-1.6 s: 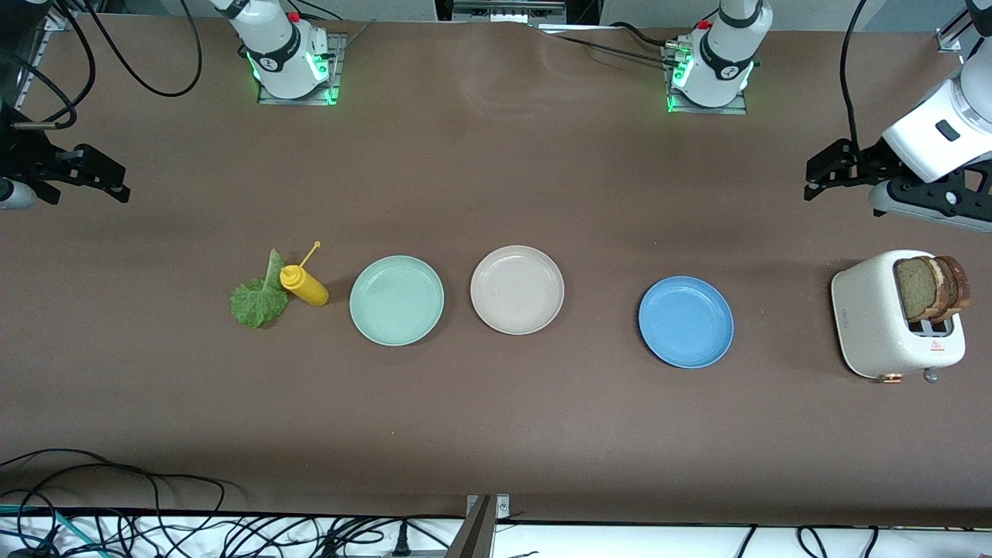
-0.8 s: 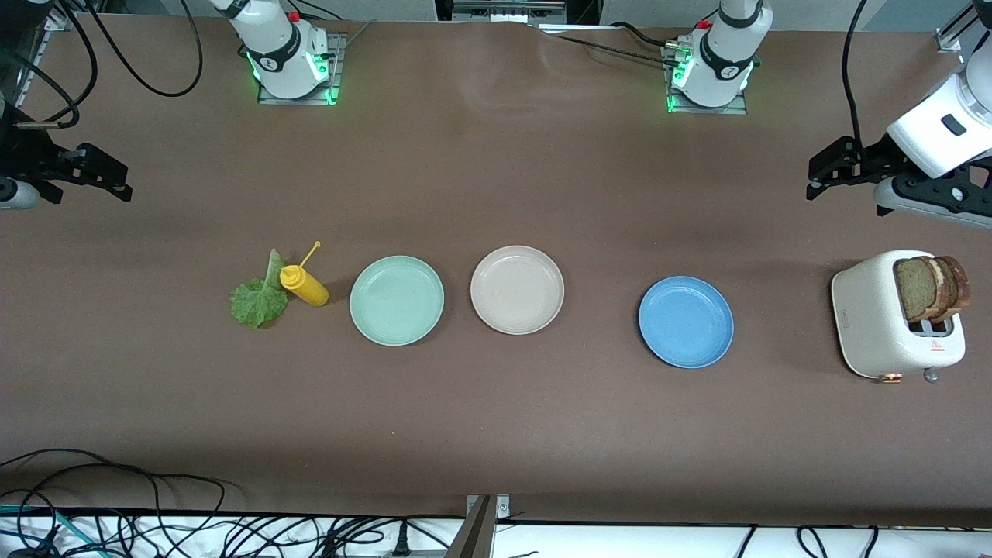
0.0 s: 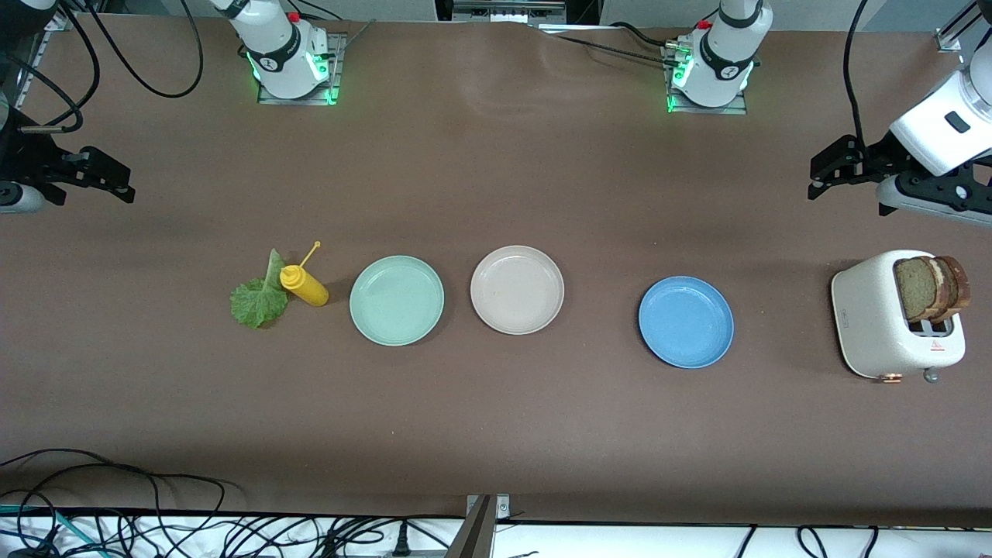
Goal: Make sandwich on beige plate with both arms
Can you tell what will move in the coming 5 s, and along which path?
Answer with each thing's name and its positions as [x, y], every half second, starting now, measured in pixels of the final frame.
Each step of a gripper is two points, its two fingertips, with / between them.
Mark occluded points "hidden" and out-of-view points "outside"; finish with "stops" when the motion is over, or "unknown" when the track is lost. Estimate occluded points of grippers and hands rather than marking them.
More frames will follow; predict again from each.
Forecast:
robot's left gripper: [812, 193]/[877, 208] [812, 193]/[877, 208] [812, 193]/[877, 208] [810, 196]/[874, 211] [812, 200]/[875, 215] [811, 200]/[874, 214] [810, 200]/[873, 214] [809, 202]/[872, 216] [799, 220]/[859, 235] [816, 237]/[876, 248] [867, 271]/[923, 277]
robot's right gripper: [65, 200]/[129, 198] [69, 201]/[131, 200] [70, 203]/[133, 201] [71, 203]/[133, 201] [71, 203]/[133, 201] [72, 203]/[134, 202] [75, 206]/[137, 204] [79, 208]/[140, 206] [108, 221]/[164, 219] [150, 261]/[197, 263] [195, 283]/[235, 291]

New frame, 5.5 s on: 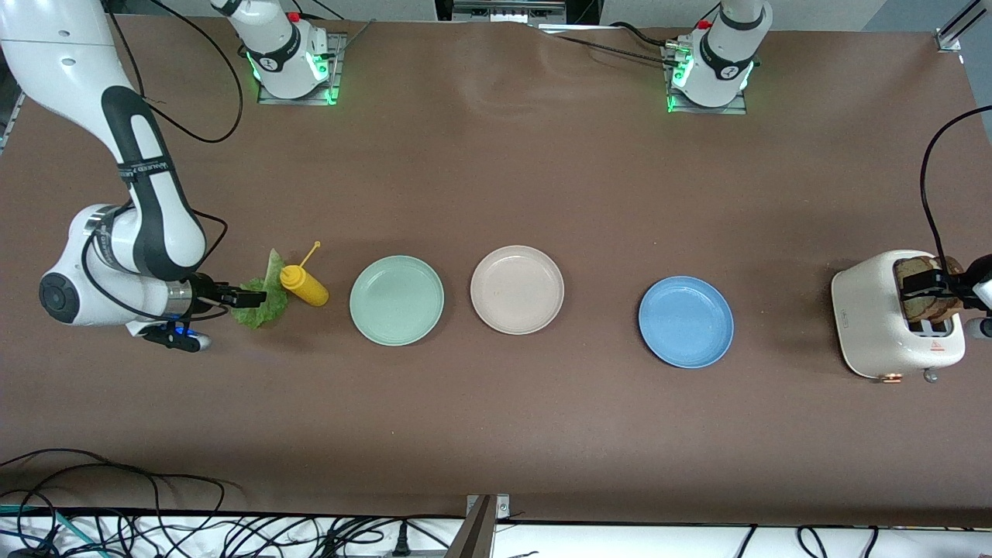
green lettuce leaf: [260, 296] [260, 296] [260, 296] [260, 296] [260, 296] [239, 300] [217, 304] [204, 303] [230, 292] [279, 282] [323, 279]
slice of bread: [921, 288] [921, 288] [921, 288] [919, 285] [921, 276] [791, 270] [659, 264] [563, 274] [520, 281] [524, 286] [525, 293]
robot's left gripper: [903, 295]/[961, 302] [901, 289]/[954, 292] [895, 285]/[927, 285] [925, 277]/[933, 277] [935, 264]/[944, 264] [828, 258]/[836, 260] [670, 252]/[674, 254] [577, 273]/[580, 274] [537, 276]/[539, 278] [544, 277]/[554, 291] [586, 288]/[604, 316]
robot's right gripper: [226, 287]/[262, 296] [240, 285]/[273, 295] [245, 283]/[278, 295] [249, 277]/[281, 290] [253, 274]/[283, 286] [266, 275]/[273, 278] [233, 281]/[235, 281] [204, 280]/[206, 280] [240, 265]/[242, 265] [286, 253]/[289, 254] [334, 251]/[336, 252]

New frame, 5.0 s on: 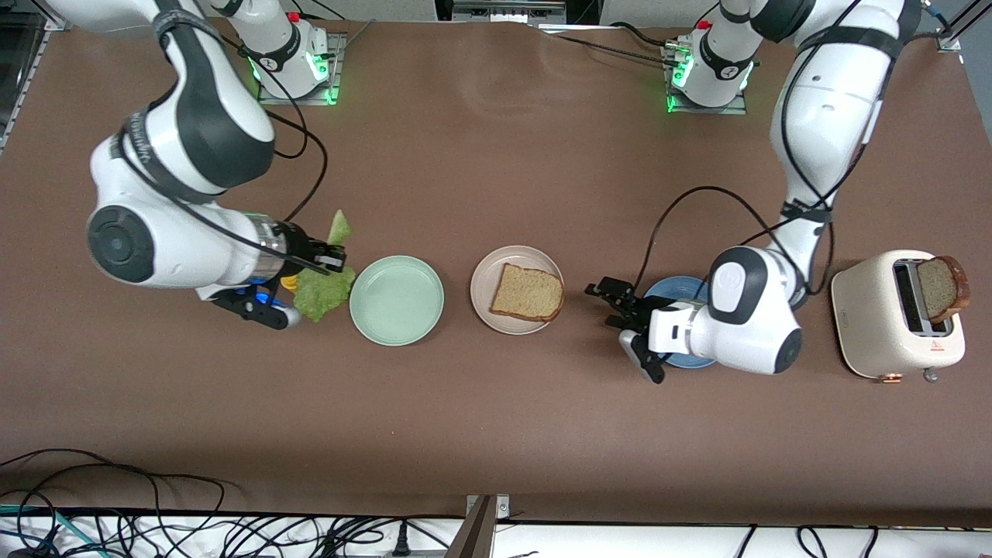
green lettuce leaf: [324, 279] [397, 282] [471, 289] [512, 293] [527, 295] stops
robot's left gripper: [588, 288]/[606, 316] [652, 278]/[685, 310] [726, 249]/[777, 277] [790, 235]/[855, 259] [793, 223]/[855, 241] [785, 223]/[847, 239] [785, 222]/[847, 239] [781, 221]/[843, 239] [798, 215]/[862, 231] [787, 213]/[849, 230] [787, 212]/[849, 229]
robot's right gripper: [336, 251]/[338, 252] [410, 259]/[412, 261] [486, 273]/[488, 275] [529, 279]/[531, 280] [537, 278]/[547, 285] [485, 277]/[517, 303] [384, 274]/[426, 296] [285, 272]/[335, 278] [230, 272]/[280, 264] [229, 264]/[276, 245] [231, 270]/[267, 241]

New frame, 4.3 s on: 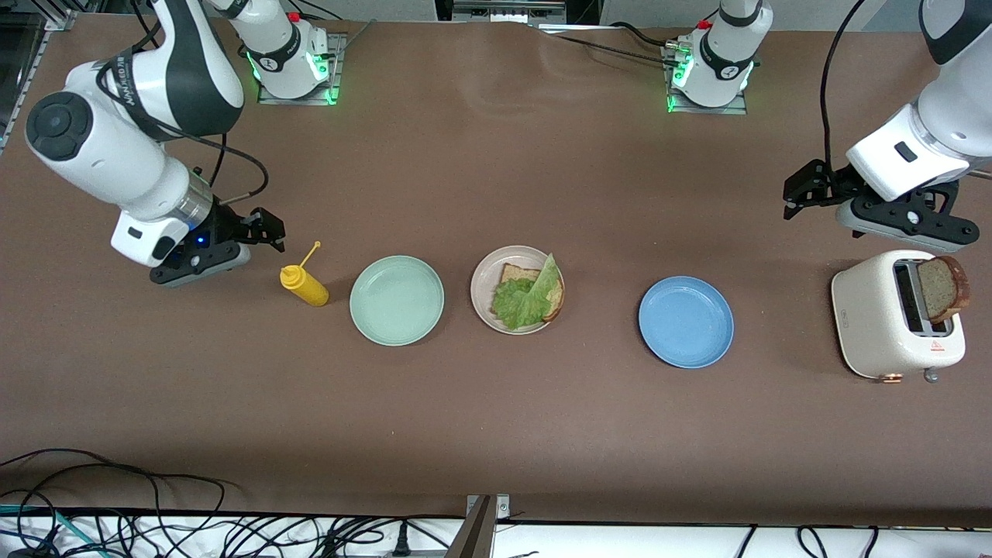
yellow mustard bottle: [305, 284] [305, 284] [305, 284] [305, 284] [305, 284] [305, 284] [305, 284] [312, 290] [315, 298] [326, 297] [350, 285]
robot's right gripper: [229, 266]/[278, 249] [231, 267]/[271, 241] [242, 279]/[273, 247] [258, 286]/[285, 255] [280, 288]/[304, 257] [289, 294]/[312, 262] [296, 301]/[318, 269] [308, 299]/[321, 279] [314, 304]/[320, 296] [323, 304]/[327, 298] [339, 283]/[345, 277]

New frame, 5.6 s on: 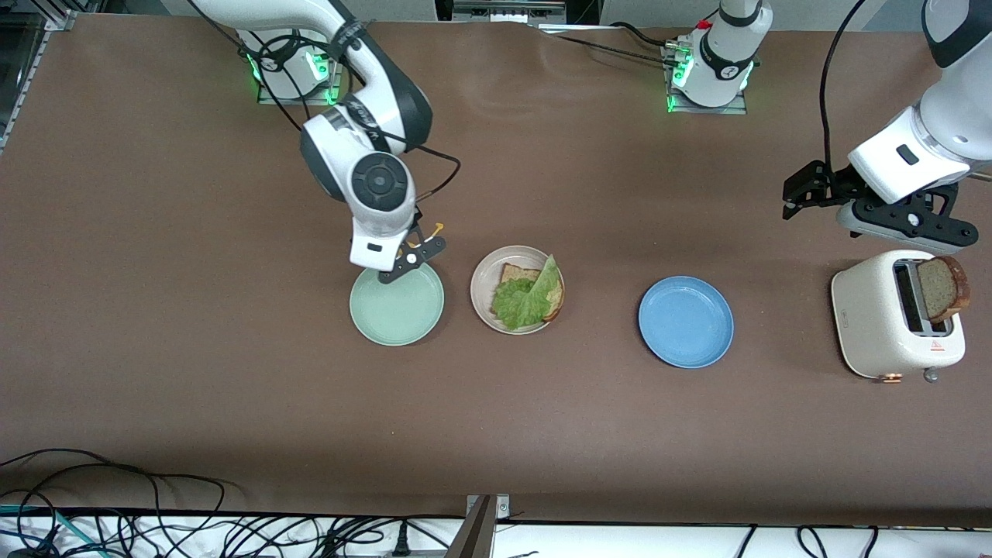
yellow mustard bottle: [408, 253] [431, 248] [447, 244] [455, 241] [448, 249] [416, 263] [362, 265] [309, 262] [305, 272] [309, 279] [311, 281]
robot's left gripper: [787, 213]/[849, 230] [787, 213]/[848, 230] [786, 213]/[848, 230] [786, 213]/[848, 230] [786, 213]/[848, 230] [786, 213]/[848, 230] [785, 214]/[847, 231] [802, 231]/[864, 245] [890, 270]/[947, 271] [931, 302]/[984, 302] [931, 294]/[970, 294]
robot's right gripper: [382, 241]/[389, 237] [408, 238]/[414, 234] [443, 241]/[449, 236] [442, 238]/[446, 233] [439, 248]/[443, 242] [412, 271]/[417, 265] [342, 266]/[346, 259] [297, 268]/[300, 261] [301, 282]/[303, 275] [311, 290]/[313, 283] [312, 293]/[313, 286]

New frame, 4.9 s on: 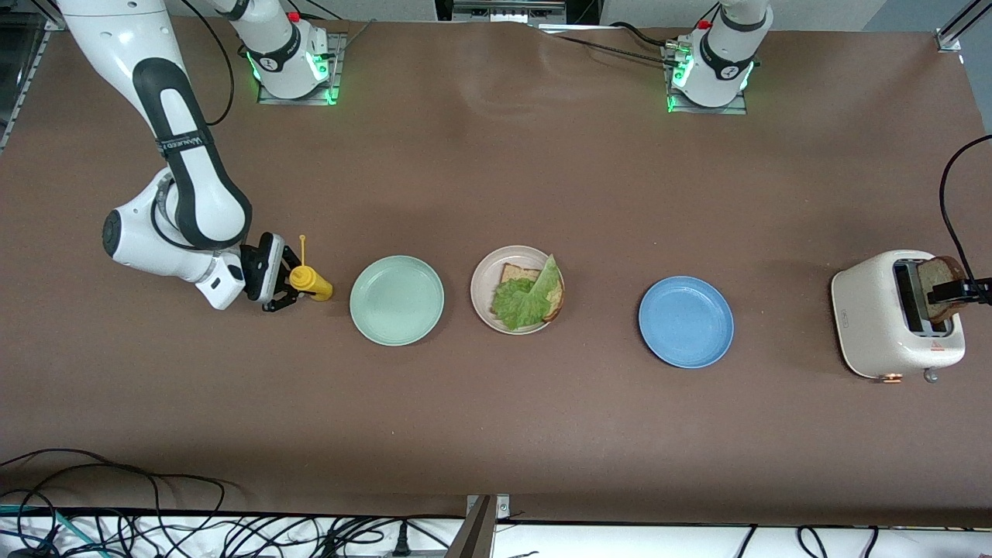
slice of bread: [944, 288] [945, 288] [953, 290] [893, 283] [763, 276] [593, 235] [517, 266] [516, 276] [516, 287] stops
robot's left gripper: [930, 297]/[976, 297] [946, 292]/[955, 291] [964, 289]/[969, 289] [922, 274]/[928, 275] [778, 259]/[783, 262] [604, 232]/[607, 235] [535, 268]/[537, 270] [536, 279]/[537, 281] [533, 281]/[541, 294] [567, 288]/[584, 315] [622, 259]/[657, 288]
robot's right gripper: [311, 293]/[313, 286] [313, 299]/[318, 281] [307, 306]/[319, 266] [288, 296]/[301, 256] [265, 286]/[281, 246] [229, 275]/[259, 245] [207, 251]/[252, 241] [182, 205]/[232, 210] [147, 199]/[195, 209] [139, 201]/[188, 212] [136, 202]/[188, 211]

